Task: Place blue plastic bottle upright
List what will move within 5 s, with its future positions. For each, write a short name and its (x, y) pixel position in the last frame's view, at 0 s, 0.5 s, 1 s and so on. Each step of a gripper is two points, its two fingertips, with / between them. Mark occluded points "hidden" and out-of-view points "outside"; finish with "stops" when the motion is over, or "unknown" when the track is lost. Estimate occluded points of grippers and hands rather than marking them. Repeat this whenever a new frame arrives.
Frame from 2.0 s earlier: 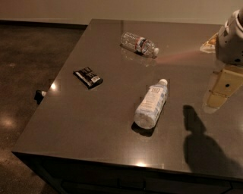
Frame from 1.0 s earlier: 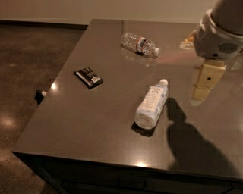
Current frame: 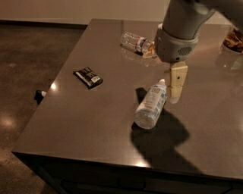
blue-labeled plastic bottle: (151, 105) (151, 104) (151, 104) (150, 103) (148, 101) (149, 97) (155, 87) (161, 81) (161, 80) (171, 77) (181, 74)
robot gripper: (144, 57)/(173, 102) (143, 66)/(179, 106) (142, 76)/(183, 110) (142, 81)/(175, 108) (141, 87)/(167, 106) (142, 87)/(163, 102) (148, 79)/(167, 93) (153, 72)/(172, 87) (153, 70)/(171, 87) (164, 65)/(181, 84) (172, 62)/(190, 79)

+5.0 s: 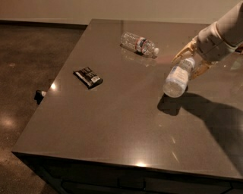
blue-labeled plastic bottle: (181, 74) (187, 69) (189, 62) (190, 54) (190, 49) (189, 47) (187, 50) (187, 45) (187, 44) (185, 43) (183, 43)
robot gripper: (172, 62)/(190, 79) (178, 60)/(194, 74) (181, 54)/(196, 67) (182, 48)/(195, 61) (180, 45)/(193, 56) (179, 43)/(192, 55) (180, 44)/(191, 57) (179, 43)/(190, 53) (178, 43)/(190, 50) (176, 43)/(189, 46) (174, 44)/(188, 44)

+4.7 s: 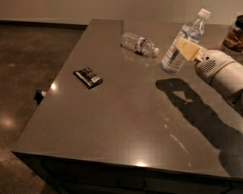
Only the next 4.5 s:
blue-labeled plastic bottle: (184, 43) (183, 43) (181, 44) (179, 47) (178, 50) (175, 53) (172, 56) (170, 58) (168, 58) (167, 58)
robot gripper: (175, 43)/(188, 44) (173, 44)/(188, 44) (171, 47)/(189, 44) (169, 50)/(188, 46) (167, 53)/(187, 48) (165, 57)/(184, 50) (162, 59)/(181, 52) (160, 60)/(179, 54) (159, 62)/(178, 55) (157, 63)/(177, 55)

